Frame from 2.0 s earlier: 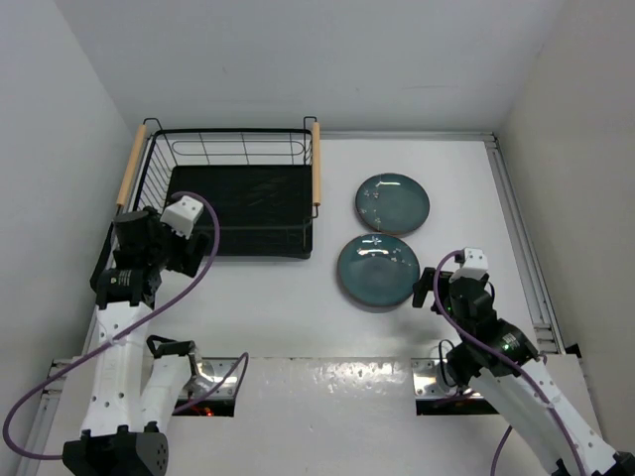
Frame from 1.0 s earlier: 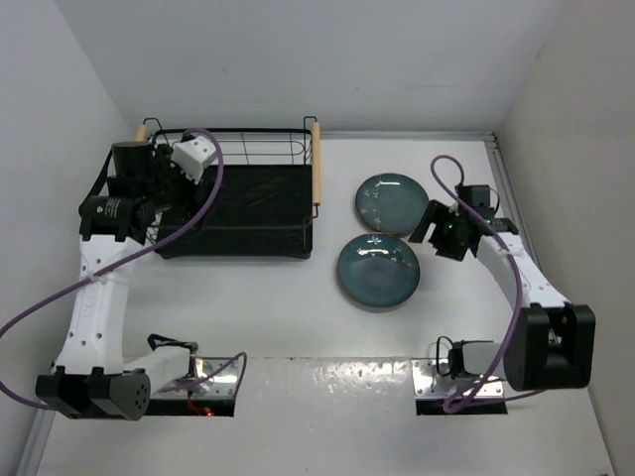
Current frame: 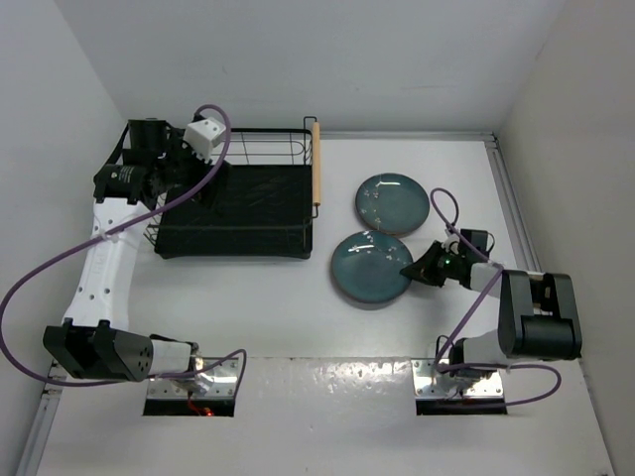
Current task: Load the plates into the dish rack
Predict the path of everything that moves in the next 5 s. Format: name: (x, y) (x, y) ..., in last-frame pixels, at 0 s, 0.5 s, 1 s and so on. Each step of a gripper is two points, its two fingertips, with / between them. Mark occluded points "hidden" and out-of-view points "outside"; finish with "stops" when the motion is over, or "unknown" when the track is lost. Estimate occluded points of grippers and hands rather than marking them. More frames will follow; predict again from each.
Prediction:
teal floral plate: (372, 267) (386, 266) (395, 233) (388, 228) (378, 242) (374, 245) (378, 233) (359, 167) (256, 92) (246, 110) (256, 138)
robot's left gripper: (196, 170)/(226, 192) (219, 173)/(244, 198) (258, 172)/(277, 203) (326, 170)/(331, 206) (374, 187)/(374, 221) (373, 209)/(372, 222) (373, 208)/(373, 210) (360, 146)/(360, 148) (232, 69)/(234, 72) (232, 105)/(233, 107) (243, 117)/(244, 119)
robot's right gripper: (404, 274)/(404, 274) (418, 263)/(418, 263) (429, 228)/(429, 228) (423, 212)/(423, 212) (407, 224)/(407, 224) (403, 222)/(403, 222) (396, 220)/(414, 207) (424, 198)/(463, 183) (417, 195)/(454, 180) (384, 191)/(409, 175) (374, 176)/(396, 163)

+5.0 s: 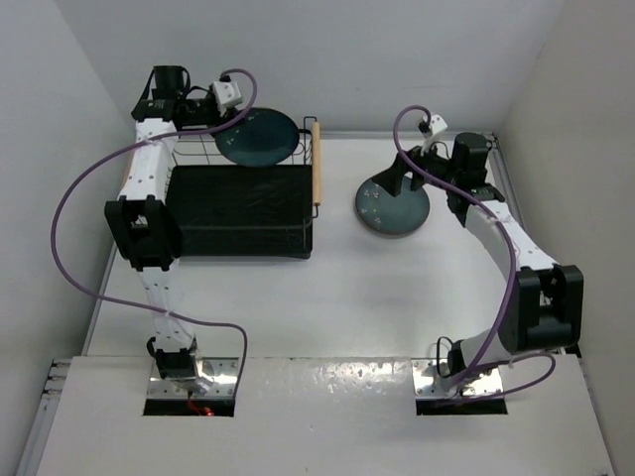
teal floral plate: (256, 138) (259, 147) (262, 153) (269, 148) (270, 147) (270, 145) (269, 150) stops
robot's left gripper: (243, 117)/(244, 119) (248, 126)/(248, 128) (252, 133)/(252, 135) (259, 127)/(260, 131) (250, 105)/(260, 129) (243, 94)/(256, 120) (243, 103)/(254, 129) (243, 106)/(254, 136) (246, 115)/(256, 145) (248, 123)/(256, 152) (252, 138)/(253, 142)
robot's right gripper: (374, 176)/(396, 163) (369, 162)/(391, 149) (369, 159)/(392, 147) (369, 159)/(392, 148) (368, 161)/(391, 152) (404, 157)/(431, 167) (408, 178)/(436, 189) stops

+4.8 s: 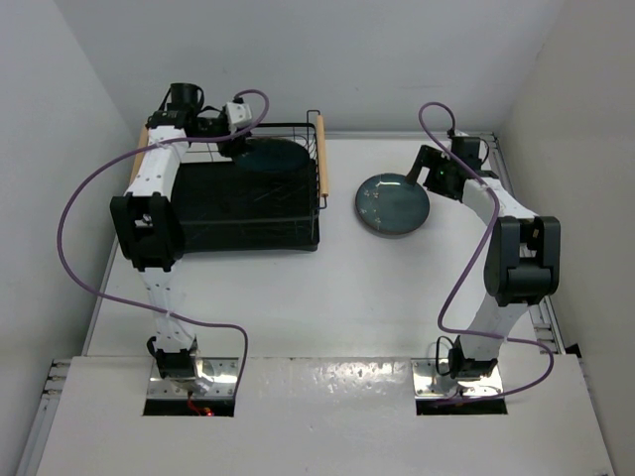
teal floral plate: (271, 156) (266, 150) (266, 142) (269, 137) (270, 145) (271, 153) (272, 159) stops
robot's left gripper: (252, 135)/(255, 147) (249, 130)/(249, 130) (247, 121)/(247, 121) (248, 116)/(248, 116) (251, 123)/(251, 123) (251, 129)/(252, 129) (249, 125)/(255, 144) (247, 124)/(257, 153) (245, 111)/(254, 143) (231, 86)/(244, 118) (234, 85)/(246, 114)
robot's right gripper: (409, 179)/(436, 189) (408, 179)/(435, 189) (407, 178)/(434, 188) (407, 178)/(434, 188) (408, 177)/(435, 187) (409, 179)/(436, 189) (409, 179)/(436, 189) (409, 179)/(436, 189) (408, 176)/(434, 187) (421, 192)/(441, 205) (415, 196)/(426, 205)

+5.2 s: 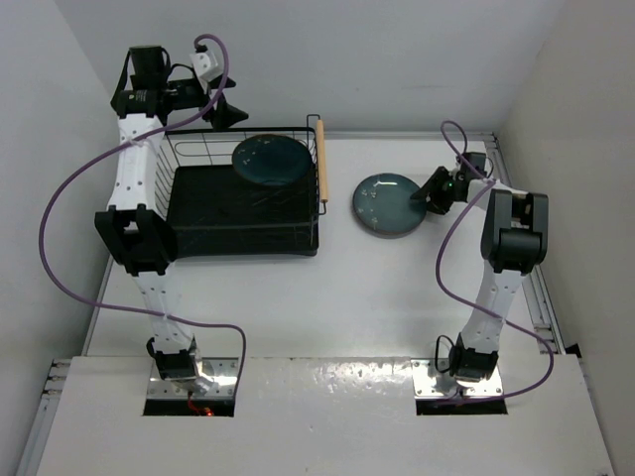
teal floral plate: (390, 203) (385, 197) (410, 185) (408, 216) (395, 234) (395, 204) (340, 153) (242, 95) (262, 143) (268, 159) (272, 175)
robot's left gripper: (234, 85)/(246, 115) (241, 88)/(252, 116) (303, 111)/(309, 140) (374, 152)/(370, 187) (389, 195)/(383, 221) (384, 202)/(384, 204) (315, 101)/(316, 104) (216, 88)/(218, 91) (244, 127)/(245, 130) (256, 141)/(256, 144) (260, 158)/(261, 160)
robot's right gripper: (413, 199)/(421, 207) (415, 202)/(415, 202) (441, 175)/(441, 175) (437, 209)/(437, 209) (426, 218)/(426, 218) (417, 214)/(448, 197) (444, 174)/(486, 164) (406, 157)/(438, 149) (388, 130)/(417, 121) (391, 133)/(419, 128) (391, 133)/(418, 129)

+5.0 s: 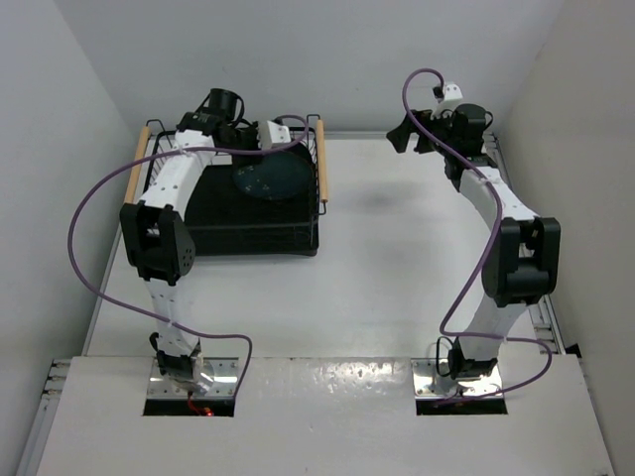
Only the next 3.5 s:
robot's left gripper: (260, 158)/(261, 160) (260, 153)/(263, 164) (262, 137)/(268, 158) (257, 122)/(264, 147) (241, 98)/(257, 121) (107, 122)/(139, 124) (27, 243)/(63, 229) (83, 268)/(112, 257)
robot's right gripper: (391, 133)/(418, 129) (391, 132)/(418, 128) (390, 132)/(417, 128) (397, 142)/(424, 139) (399, 145)/(426, 142) (414, 163)/(444, 168) (429, 184)/(461, 197) (424, 194)/(459, 206)

